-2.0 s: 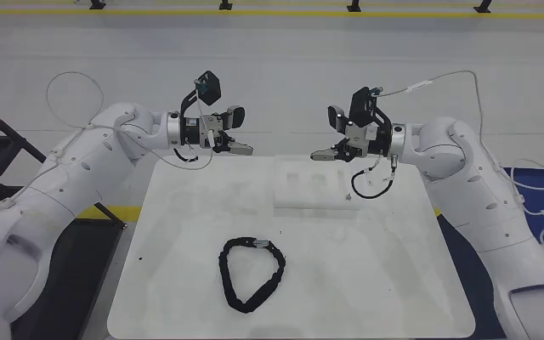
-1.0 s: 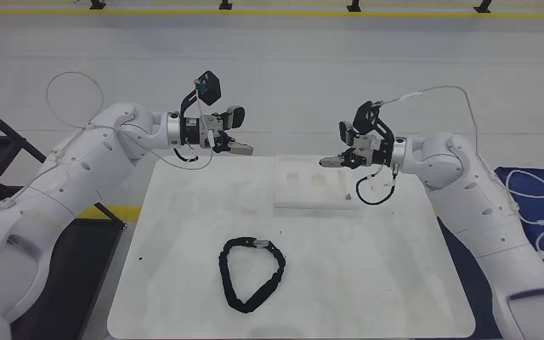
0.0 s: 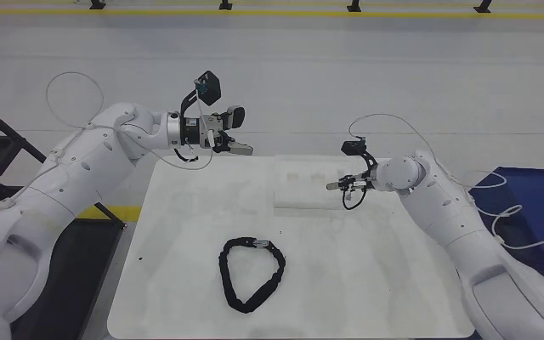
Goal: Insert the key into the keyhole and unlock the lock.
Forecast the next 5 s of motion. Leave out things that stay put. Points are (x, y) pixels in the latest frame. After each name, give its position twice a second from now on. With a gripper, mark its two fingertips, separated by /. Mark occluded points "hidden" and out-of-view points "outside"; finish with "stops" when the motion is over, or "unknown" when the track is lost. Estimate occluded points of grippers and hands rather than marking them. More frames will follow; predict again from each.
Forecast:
silver key: (348, 197) (348, 197) (348, 197) (348, 197) (348, 197) (348, 197) (344, 195) (333, 191) (324, 191) (328, 185) (340, 173)
robot's right gripper: (324, 187)/(356, 183) (323, 188)/(355, 186) (321, 198)/(355, 195) (325, 199)/(353, 196) (335, 199)/(348, 197) (340, 199)/(345, 198) (343, 196)/(344, 196) (340, 189)/(341, 189) (319, 196)/(320, 196) (335, 178)/(335, 178) (343, 171)/(343, 171)

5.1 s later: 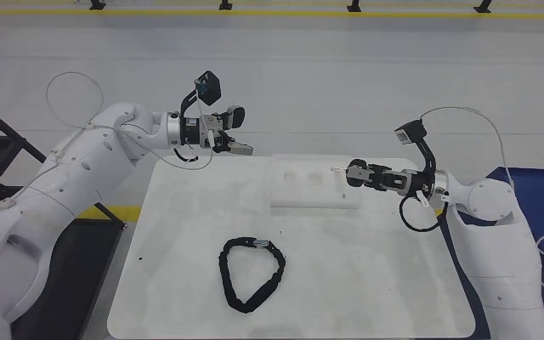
silver key: (343, 171) (343, 171) (343, 171) (343, 171) (343, 171) (343, 171) (343, 171) (343, 171) (343, 171) (345, 172) (350, 180)
black chain lock: (252, 273) (252, 273) (252, 273) (252, 273) (252, 273) (252, 273) (252, 273) (252, 272) (254, 270) (267, 254) (289, 231)
robot's left gripper: (243, 113)/(252, 151) (237, 135)/(246, 174) (241, 172)/(245, 214) (245, 191)/(246, 233) (248, 190)/(249, 234) (252, 212)/(247, 259) (259, 218)/(253, 263) (263, 225)/(258, 259) (267, 236)/(267, 238) (283, 218)/(283, 220) (298, 198)/(298, 200)

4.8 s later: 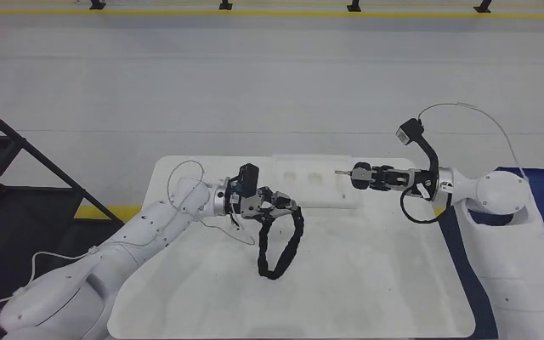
silver key: (347, 173) (354, 189) (355, 202) (355, 204) (355, 207) (355, 209) (355, 209) (354, 209) (353, 211) stops
black chain lock: (280, 239) (302, 219) (320, 220) (318, 222) (320, 226) stops
robot's left gripper: (293, 204)/(293, 206) (311, 198)/(311, 200) (332, 200)/(332, 202) (331, 203)/(330, 204) (338, 201)/(338, 203) (338, 206)/(338, 208) stops
robot's right gripper: (347, 174)/(348, 174) (354, 190)/(355, 190) (355, 203)/(356, 203) (354, 203)/(354, 203) (353, 210)/(353, 209) (354, 212)/(355, 212) (354, 210)/(355, 210) (353, 209)/(354, 209) (351, 211)/(353, 211) stops

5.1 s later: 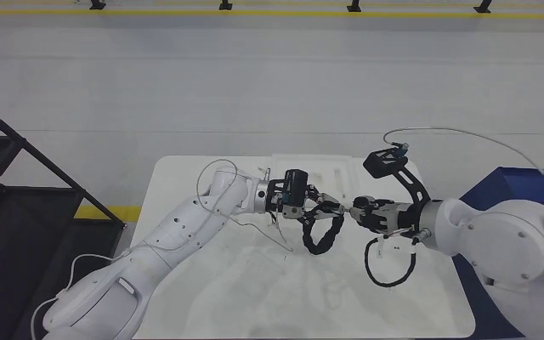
silver key: (349, 211) (348, 209) (343, 208) (340, 206) (340, 206) (342, 200) (347, 193) (348, 191) (346, 191) (342, 193) hidden
robot's left gripper: (341, 207)/(340, 209) (342, 209)/(341, 210) (340, 206)/(340, 208) (339, 202)/(338, 204) (338, 203)/(338, 205) (335, 202)/(335, 203) (335, 194)/(335, 195) (338, 195)/(338, 196) (340, 194)/(340, 195) (343, 198)/(343, 199) (339, 202)/(339, 203)
robot's right gripper: (347, 212)/(348, 211) (346, 208)/(347, 208) (339, 208)/(340, 208) (333, 210)/(334, 209) (331, 208)/(340, 205) (330, 199)/(363, 185) (338, 234)/(373, 185) (338, 234)/(372, 184) (329, 247)/(359, 187) (322, 250)/(348, 190) (336, 244)/(353, 180)

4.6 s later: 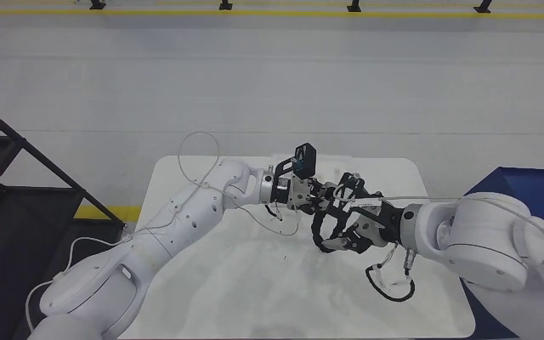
silver key: (342, 193) hidden hidden hidden hidden (338, 211) (337, 209) (323, 208) (311, 219) (311, 228) (313, 231)
black chain lock: (329, 219) (322, 223) (316, 226) (312, 229) (314, 233) (322, 242) (324, 242) (317, 242) (312, 244) stops
robot's left gripper: (343, 198)/(343, 199) (337, 204)/(337, 206) (333, 210)/(333, 212) (330, 213)/(329, 215) (330, 217)/(329, 219) (331, 220)/(331, 221) (329, 217)/(329, 218) (310, 207)/(310, 208) (297, 223)/(297, 224) (295, 212)/(295, 238) (296, 161)/(298, 206)
robot's right gripper: (322, 251)/(348, 191) (340, 245)/(354, 179) (339, 235)/(347, 185) (339, 220)/(343, 196) (335, 218)/(338, 205) (336, 214)/(337, 213) (333, 215)/(337, 208) (326, 235)/(353, 180) (325, 234)/(354, 182) (325, 232)/(353, 182) (321, 218)/(342, 170)

